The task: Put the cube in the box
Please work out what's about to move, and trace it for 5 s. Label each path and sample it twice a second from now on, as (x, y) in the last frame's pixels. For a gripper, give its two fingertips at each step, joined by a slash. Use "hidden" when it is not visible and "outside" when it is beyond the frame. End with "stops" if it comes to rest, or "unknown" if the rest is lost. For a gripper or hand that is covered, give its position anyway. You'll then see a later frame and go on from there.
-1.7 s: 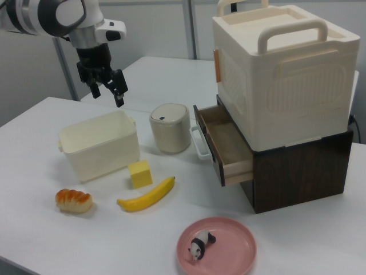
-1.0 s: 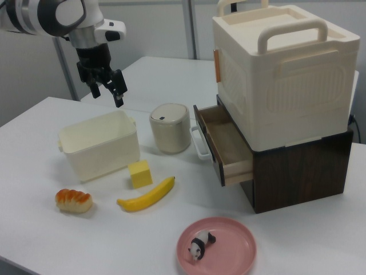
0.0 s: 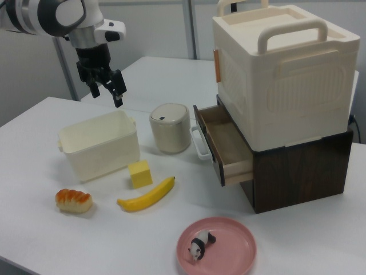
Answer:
gripper: (119, 106)/(98, 97) (120, 103)/(96, 97) (125, 105)/(95, 105) (126, 114)/(93, 119) (132, 114)/(101, 123) (137, 119)/(108, 128) (147, 136)/(119, 145) (147, 148)/(120, 157) (148, 158)/(123, 167) (148, 165)/(123, 174) (150, 164)/(124, 174)

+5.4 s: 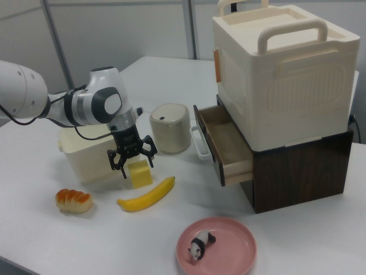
yellow cube: (140, 174) (141, 168) (142, 160) (137, 139) hidden hidden hidden hidden hidden (104, 149) (104, 149)
gripper: (151, 168)/(127, 178) (150, 171)/(134, 178) (151, 157)/(135, 165) (146, 135)/(130, 143) (124, 113)/(109, 122) (100, 106)/(86, 114) (102, 101)/(79, 114) (104, 102)/(79, 114) (113, 105)/(86, 109) (113, 111)/(90, 109) (119, 113)/(98, 104)

